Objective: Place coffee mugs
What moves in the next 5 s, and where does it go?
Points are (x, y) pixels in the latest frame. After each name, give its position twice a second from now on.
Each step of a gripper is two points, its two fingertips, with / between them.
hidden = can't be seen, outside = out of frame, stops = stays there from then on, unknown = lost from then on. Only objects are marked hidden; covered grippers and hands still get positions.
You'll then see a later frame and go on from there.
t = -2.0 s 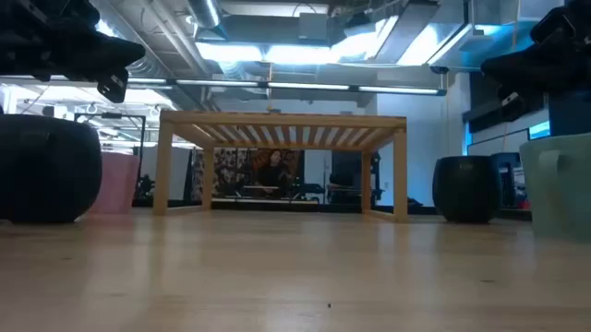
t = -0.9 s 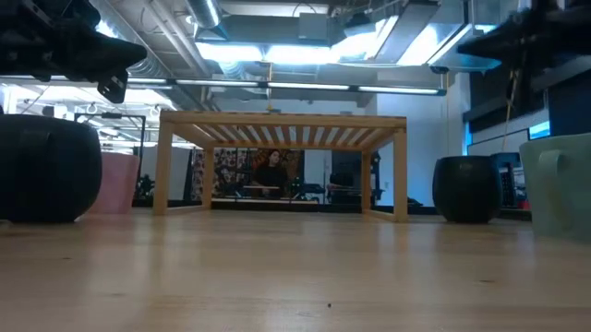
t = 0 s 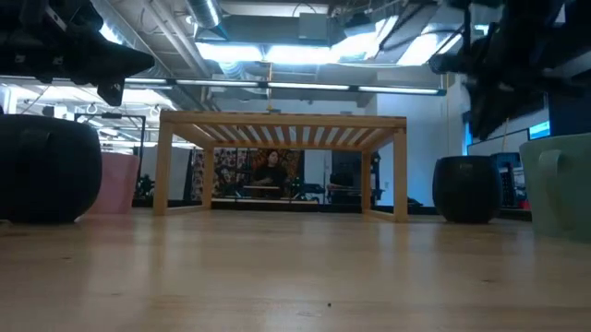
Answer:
black mug: (467, 189) (467, 189) (467, 189) (466, 189) (460, 187) (471, 154) (429, 94) (367, 83) (354, 96) (348, 104) (346, 108)
robot's right gripper: (473, 141)/(479, 142) (451, 152)/(481, 155) (450, 172)/(477, 173) (454, 182)/(467, 183) (459, 178)/(465, 178) (479, 146)/(486, 146) (439, 74)/(445, 74) (368, 69)/(373, 70) (357, 90)/(362, 90) (349, 95)/(354, 95) (347, 98)/(353, 98)

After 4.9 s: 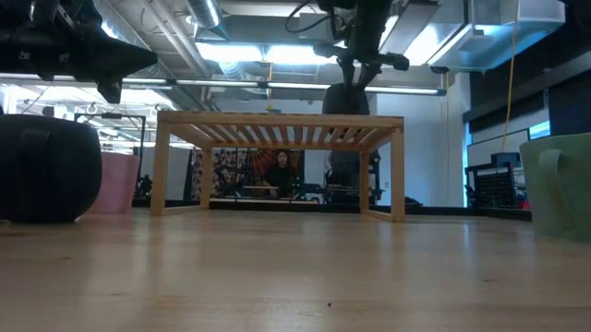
black mug: (46, 169) (46, 169) (46, 169) (46, 169) (46, 169) (46, 169) (46, 169) (46, 169) (46, 169) (59, 153) (92, 115)
robot's left gripper: (155, 57)/(155, 57) (155, 55)/(155, 55) (155, 55)/(155, 55) (153, 30)/(153, 30) (155, 5)/(155, 5) (171, 6)/(171, 6) (68, 16)/(68, 16) (31, 76)/(32, 70) (34, 132)/(40, 129) (41, 150)/(45, 148) (53, 150)/(53, 150)
robot's right gripper: (347, 97)/(353, 98) (345, 97)/(354, 98) (340, 85)/(358, 88) (327, 24)/(344, 35) outside outside outside outside outside/(376, 18) stops

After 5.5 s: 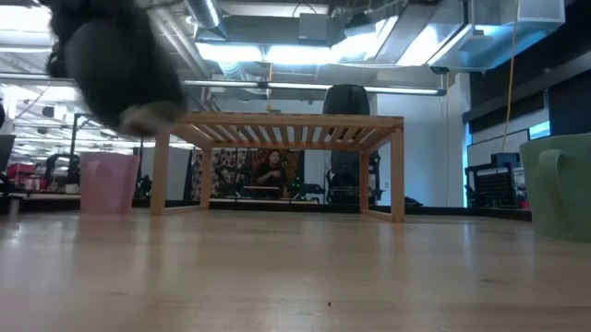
black mug: (126, 77) (208, 54) (228, 58) (230, 60) (233, 62) (263, 50) (281, 55) (282, 80) (282, 99) (285, 106) (286, 108)
robot's left gripper: (123, 88)/(123, 87) (191, 74)/(192, 73) (204, 80)/(205, 79) (204, 80)/(205, 79) (199, 74)/(206, 65) outside outside stops
robot's right gripper: outside outside (236, 2)/(254, 10) (238, 25)/(249, 29) (239, 29)/(243, 30) outside (276, 27)/(280, 28) (276, 56)/(280, 57) (272, 77)/(276, 78) (277, 89)/(281, 89) (271, 89)/(282, 90)

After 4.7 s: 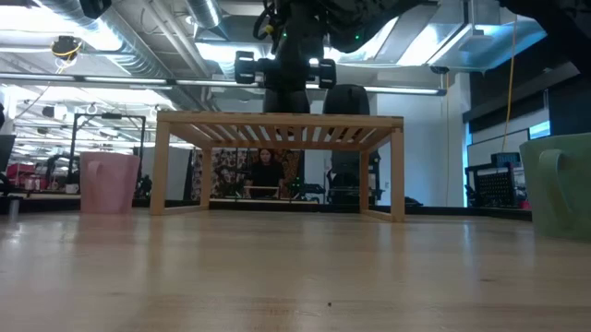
robot's left gripper: outside outside outside outside (83, 19)/outside outside outside outside outside outside outside
robot's right gripper: (276, 90)/(280, 90) (269, 88)/(285, 90) (269, 84)/(292, 84) (251, 30)/(276, 33) outside outside outside outside outside outside outside

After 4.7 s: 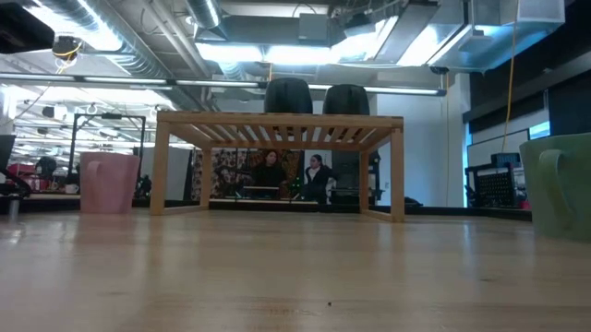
black mug: hidden hidden (167, 34) (193, 43) (210, 47) (209, 47) (203, 41) (201, 20) (210, 55) (218, 83) (224, 96)
robot's left gripper: outside outside (88, 57)/(86, 55) (189, 71)/(190, 69) (198, 78)/(200, 76) (195, 75)/(197, 74) (191, 62)/(195, 55) outside outside stops
robot's right gripper: outside outside outside outside outside outside outside outside (189, 16)/(195, 18) (207, 58)/(212, 60) (219, 72)/(223, 73)

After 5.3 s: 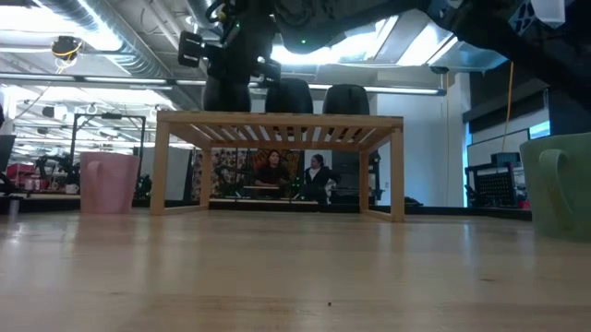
robot's right gripper: (221, 77)/(225, 78) (222, 84)/(226, 86) (216, 83)/(230, 87) (210, 78)/(232, 84) (195, 39)/(219, 47) outside/(260, 1) (251, 70)/(276, 73) (261, 92)/(285, 95) (268, 92)/(284, 94) (254, 81)/(271, 82) outside

